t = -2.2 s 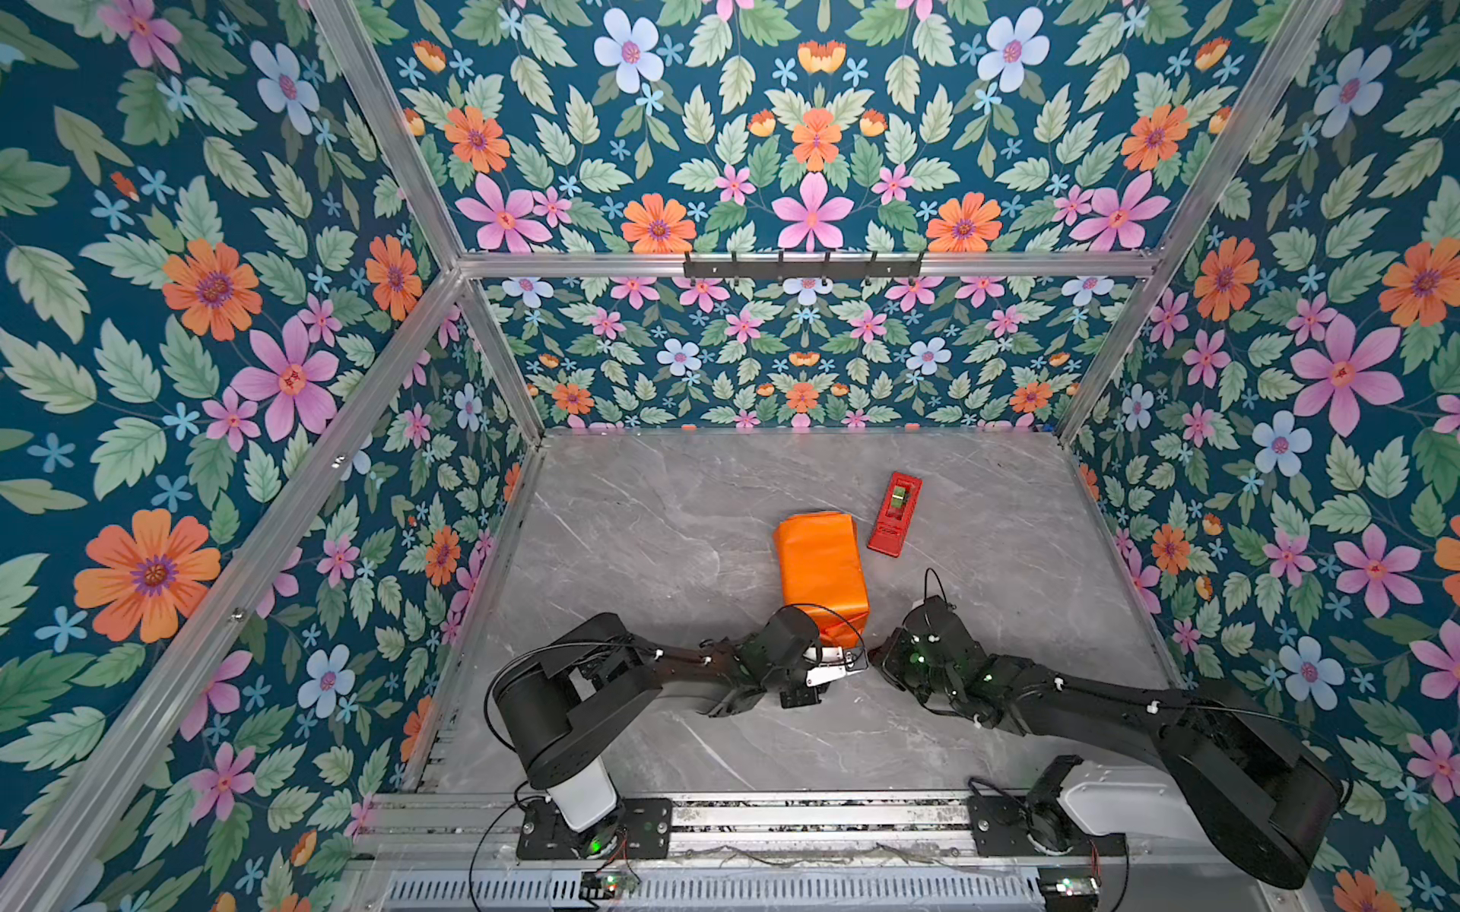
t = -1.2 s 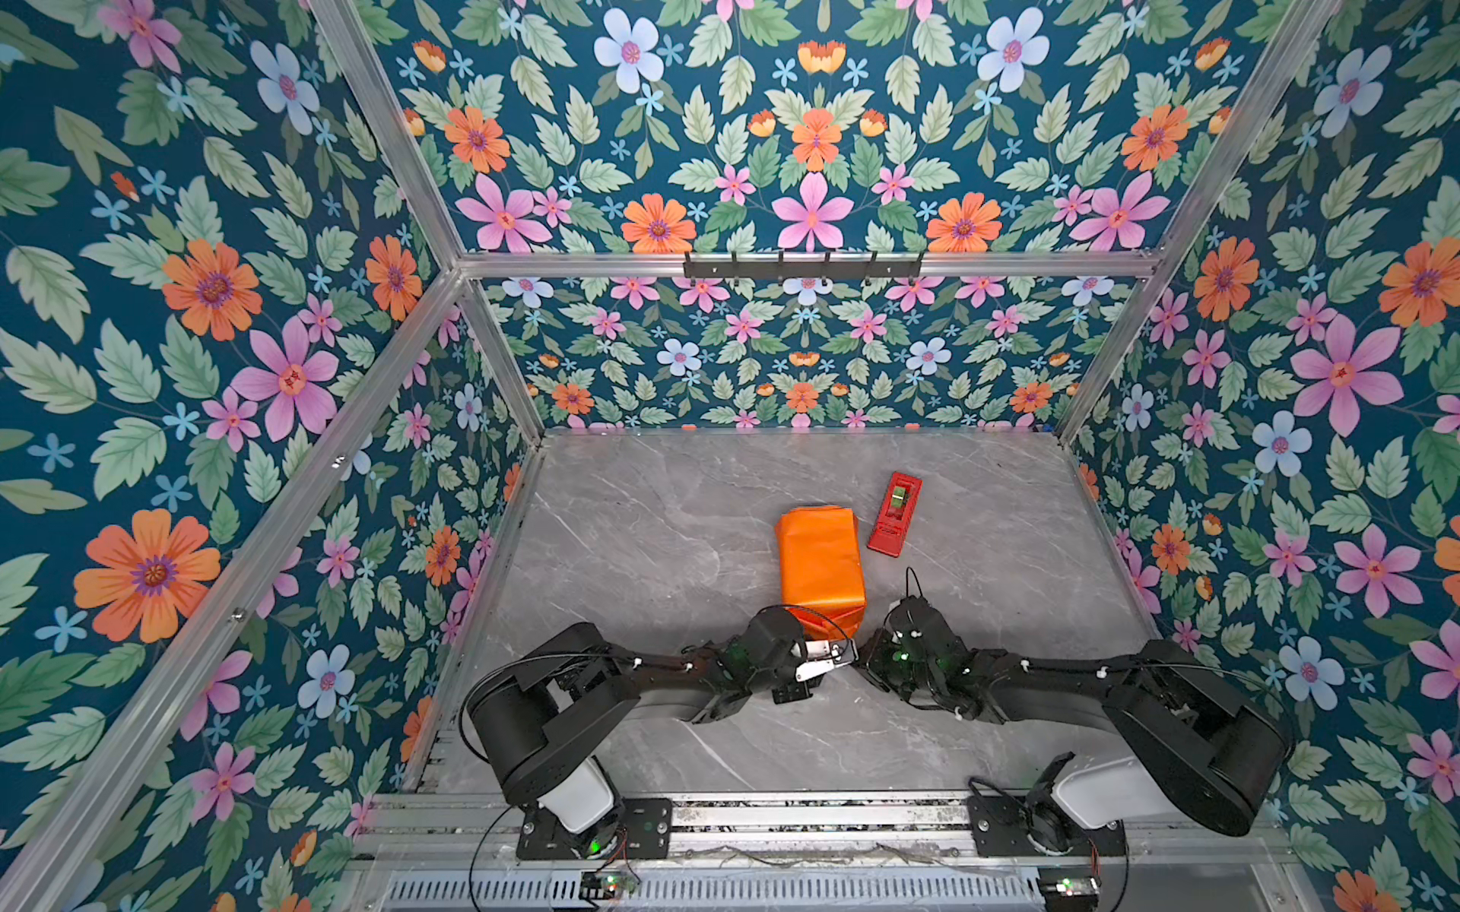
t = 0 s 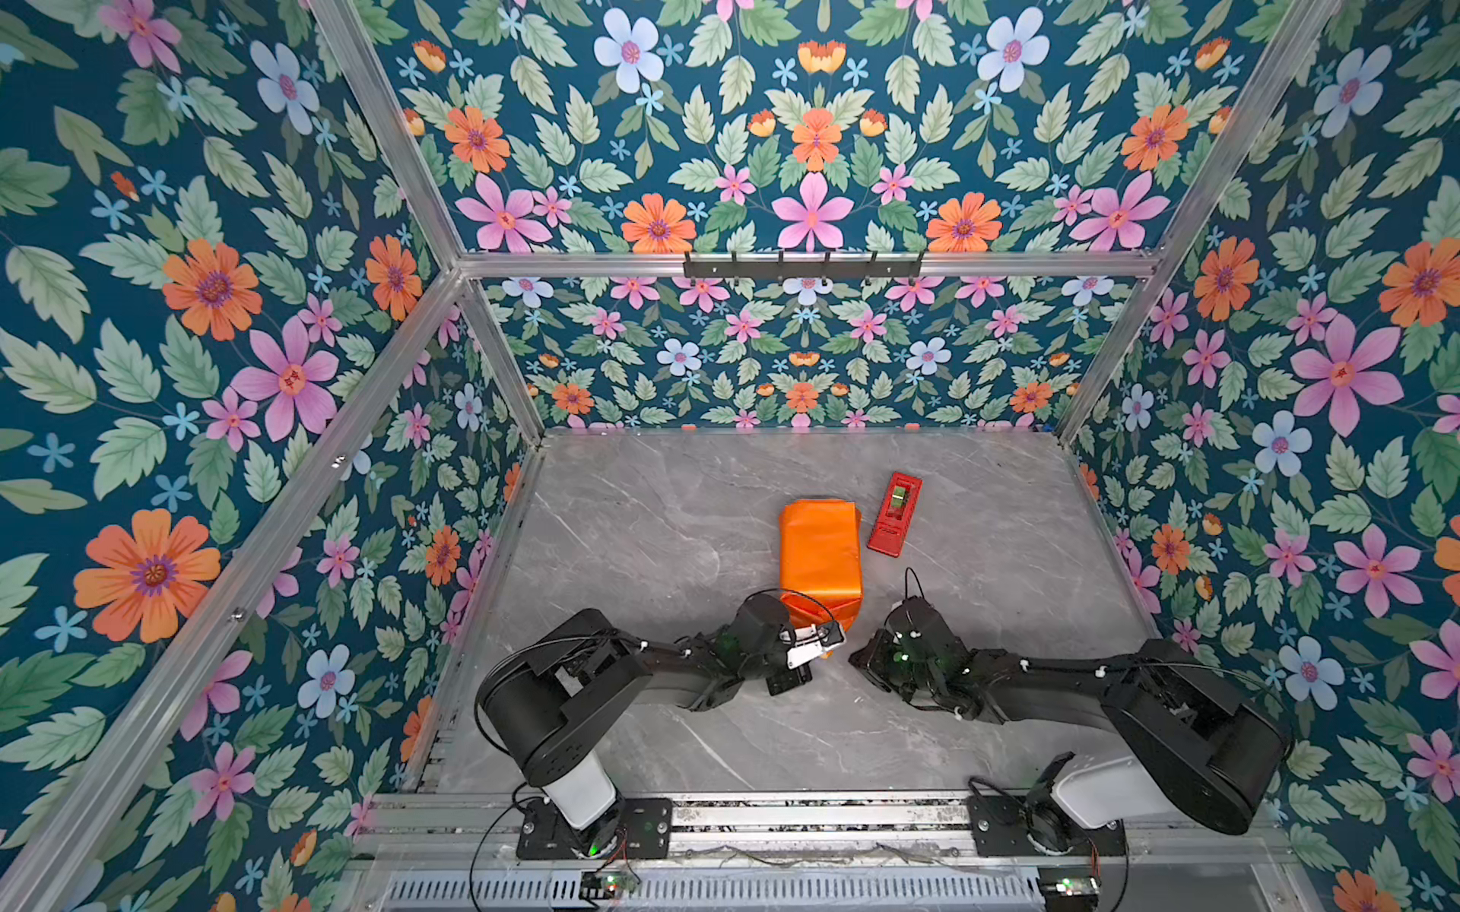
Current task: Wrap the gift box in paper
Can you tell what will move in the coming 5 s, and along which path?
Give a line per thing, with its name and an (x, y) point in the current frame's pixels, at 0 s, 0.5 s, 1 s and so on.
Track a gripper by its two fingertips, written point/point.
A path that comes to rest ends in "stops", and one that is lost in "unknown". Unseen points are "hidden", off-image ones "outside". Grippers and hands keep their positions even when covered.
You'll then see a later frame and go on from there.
robot's left gripper: (816, 649)/(816, 650) (819, 641)/(820, 642) (810, 638)/(827, 659) (802, 636)/(818, 649) (815, 640)/(816, 641) (822, 639)/(823, 640) (820, 639)/(830, 646) (802, 639)/(821, 665) (803, 622)/(818, 648) (815, 621)/(825, 645) (826, 626)/(829, 635)

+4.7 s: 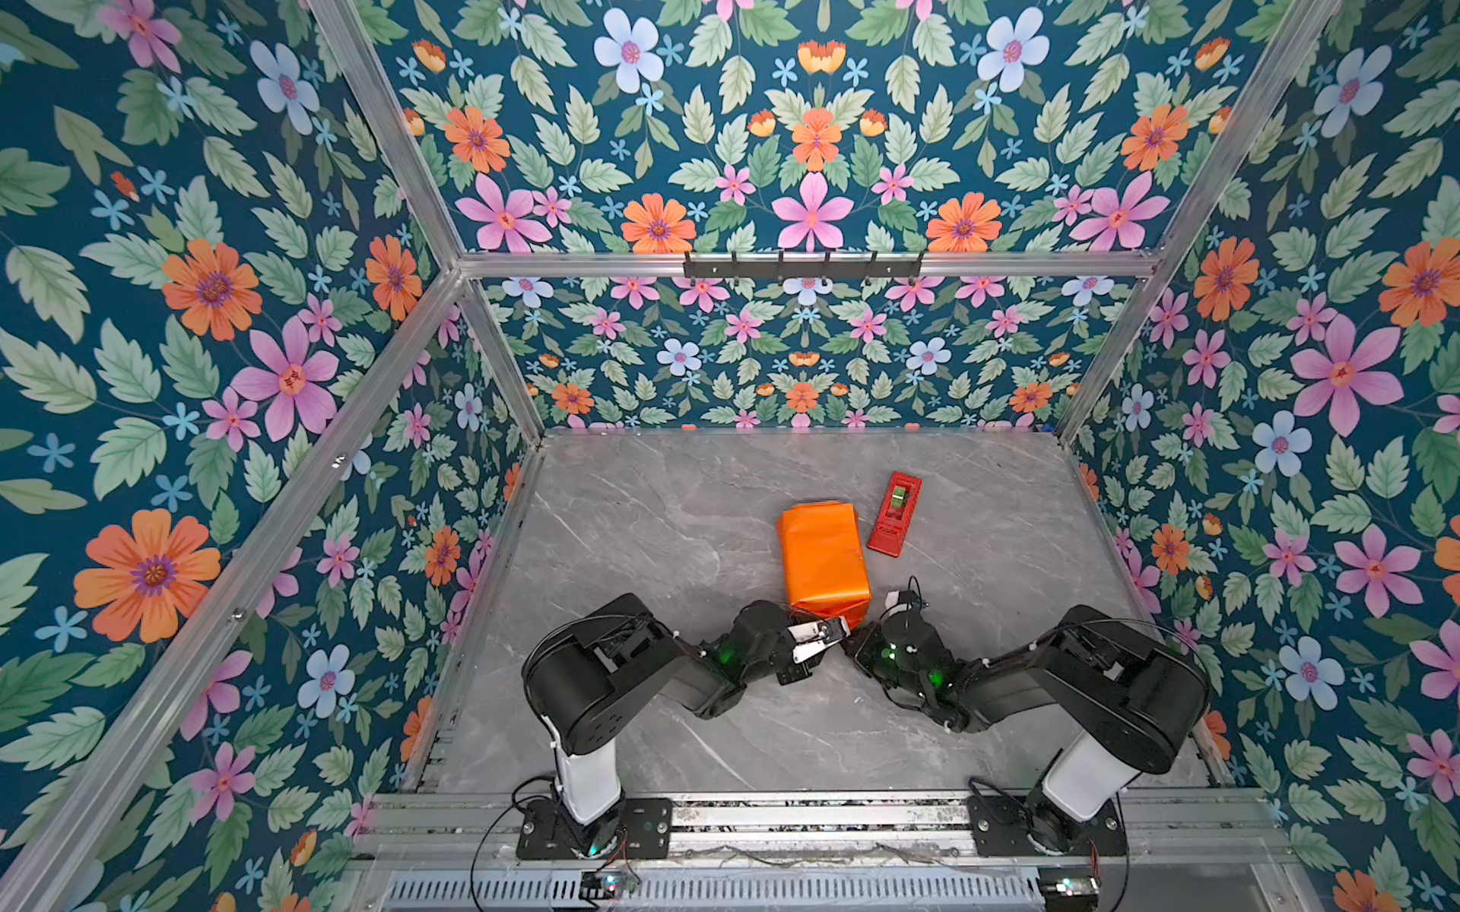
robot's right gripper: (841, 637)/(842, 638) (842, 637)/(843, 638) (867, 629)/(878, 637) (869, 602)/(893, 615) (864, 608)/(887, 619) (866, 610)/(889, 620) (862, 612)/(886, 618) (847, 619)/(869, 621) (854, 645)/(884, 637) (849, 663)/(877, 647) (849, 651)/(872, 637)

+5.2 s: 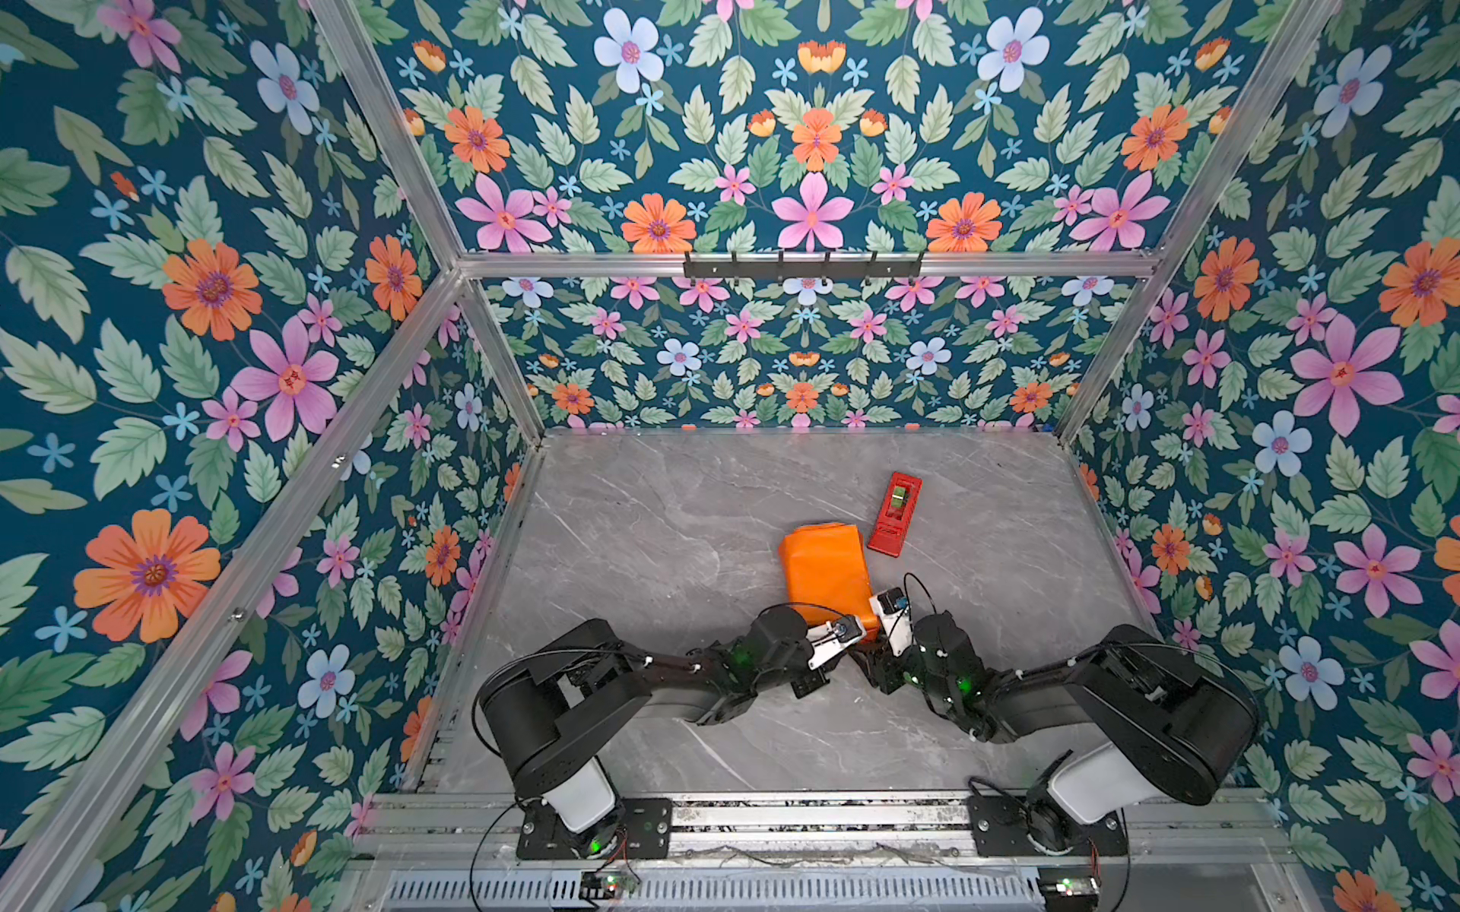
robot's left gripper: (836, 636)/(844, 651) (832, 628)/(844, 659) (807, 610)/(826, 669) (806, 593)/(821, 649) (809, 591)/(822, 644) (810, 593)/(821, 634) stops
robot's right gripper: (849, 650)/(872, 636) (850, 647)/(872, 635) (849, 646)/(871, 635) (849, 646)/(871, 635) (850, 646)/(870, 635) (850, 646)/(872, 635) (849, 637)/(878, 624) (855, 631)/(886, 620) (907, 567)/(935, 572) (907, 508)/(919, 523) (893, 506)/(903, 519)

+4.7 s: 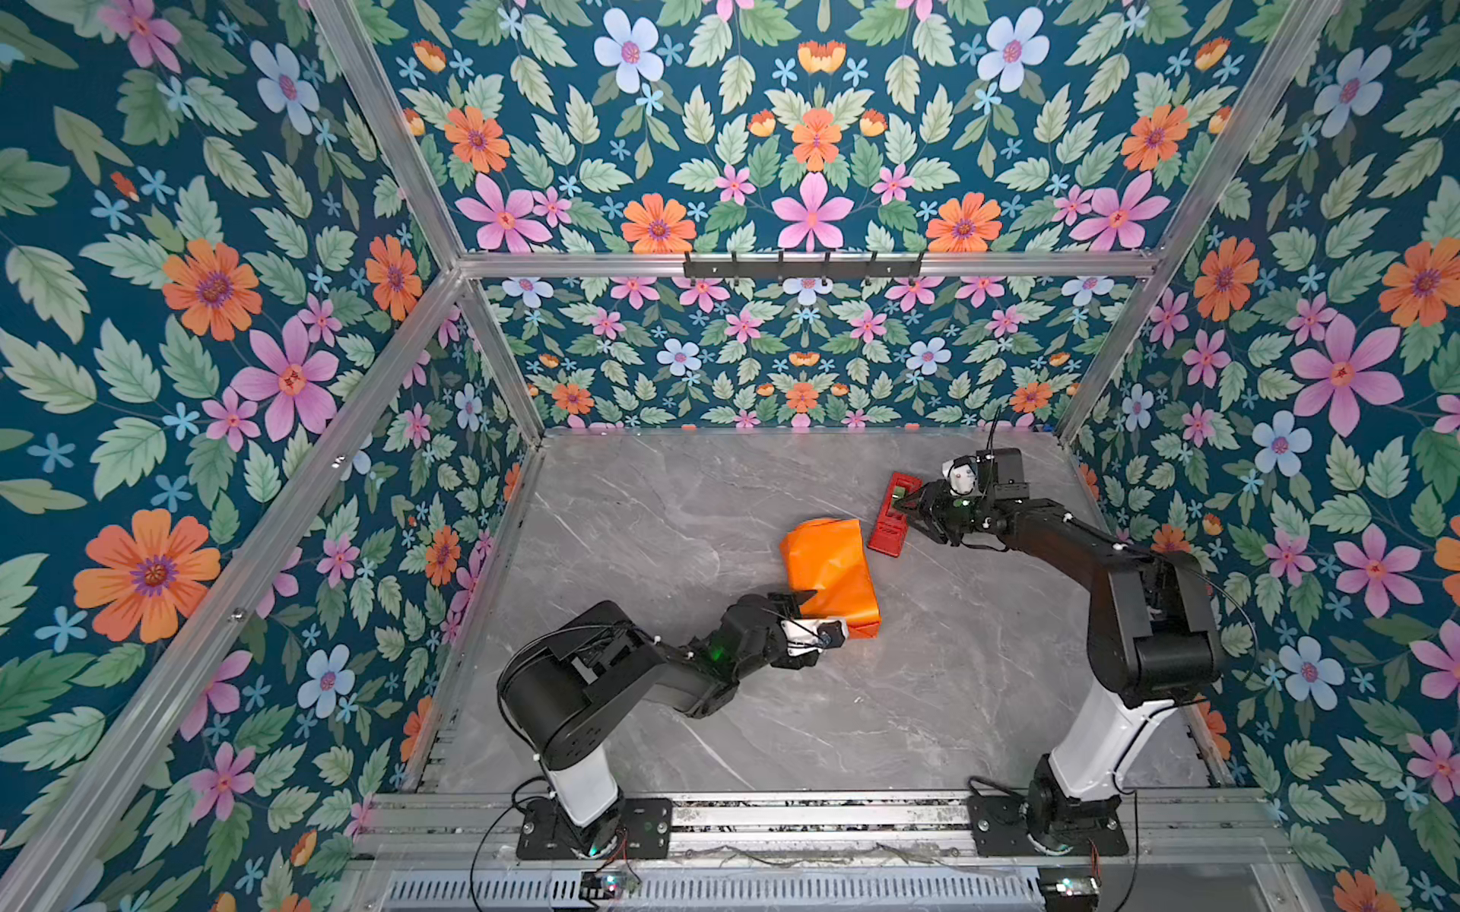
robot's right gripper: (897, 503)/(908, 517) (892, 510)/(902, 524) (888, 513)/(894, 521) (888, 516)/(888, 517) (888, 514)/(888, 515) (887, 507)/(887, 508) (878, 521)/(878, 521) (877, 546)/(877, 546) (885, 566)/(886, 566) (889, 586)/(889, 587) (852, 644)/(852, 644)

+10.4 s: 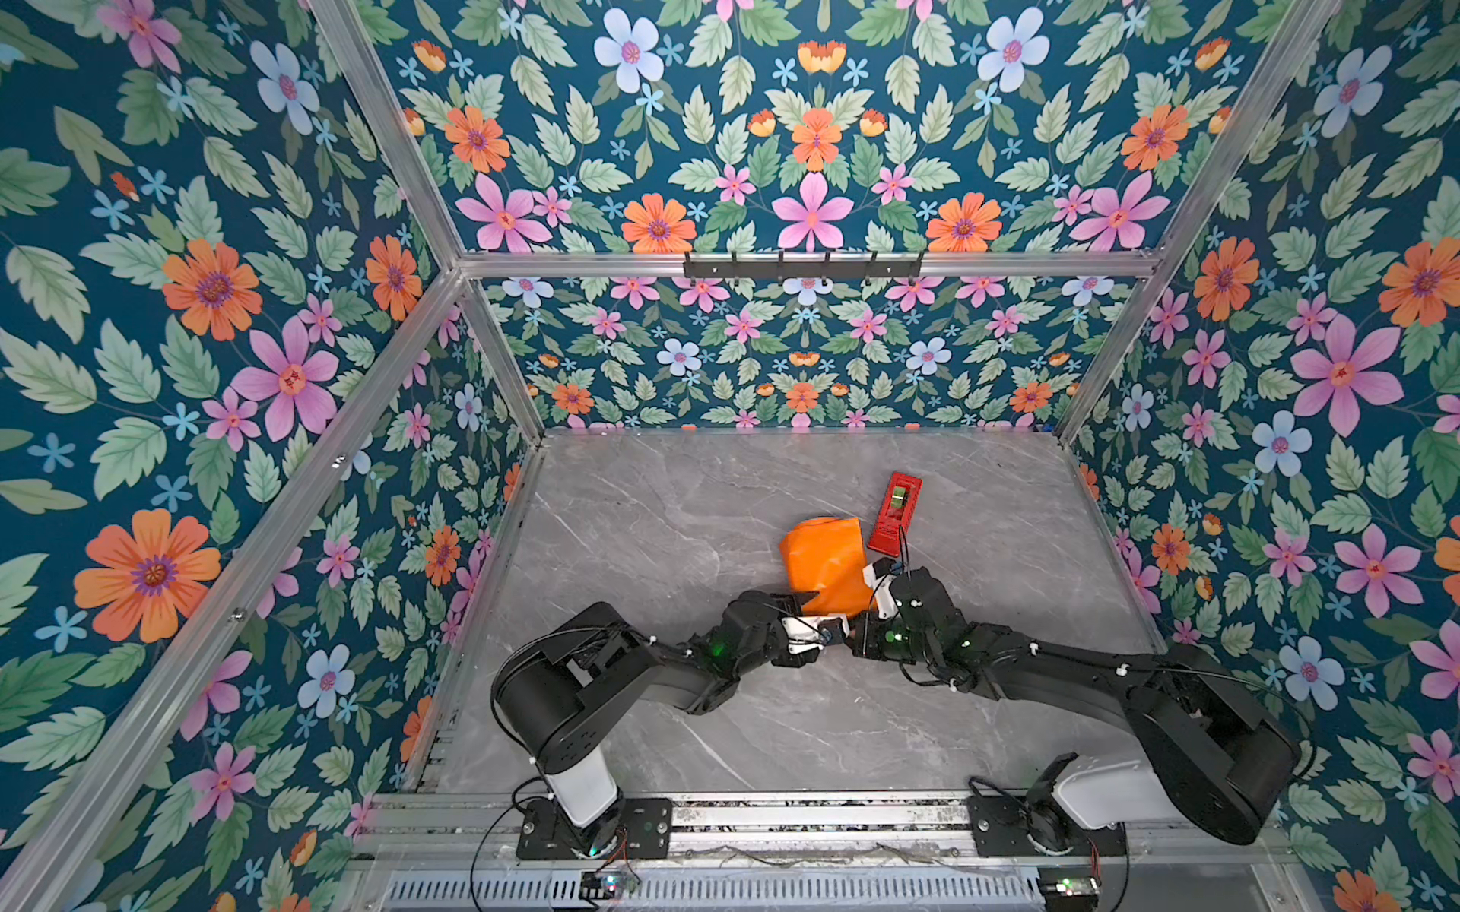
robot's left gripper: (815, 594)/(824, 630) (814, 594)/(823, 630) (815, 594)/(824, 631) (815, 594)/(824, 631) (813, 581)/(831, 635) (758, 553)/(804, 572) (784, 574)/(818, 559) (779, 553)/(817, 539) (774, 550)/(811, 539) (772, 560)/(806, 549) (770, 569)/(798, 560)
robot's right gripper: (836, 632)/(839, 632) (844, 634)/(847, 634) (828, 623)/(831, 623) (837, 600)/(840, 601) (863, 599)/(872, 602) (861, 562)/(889, 576) (835, 551)/(859, 569) (833, 526)/(852, 541) (829, 535)/(848, 545) (828, 566)/(848, 573) (827, 575)/(847, 580)

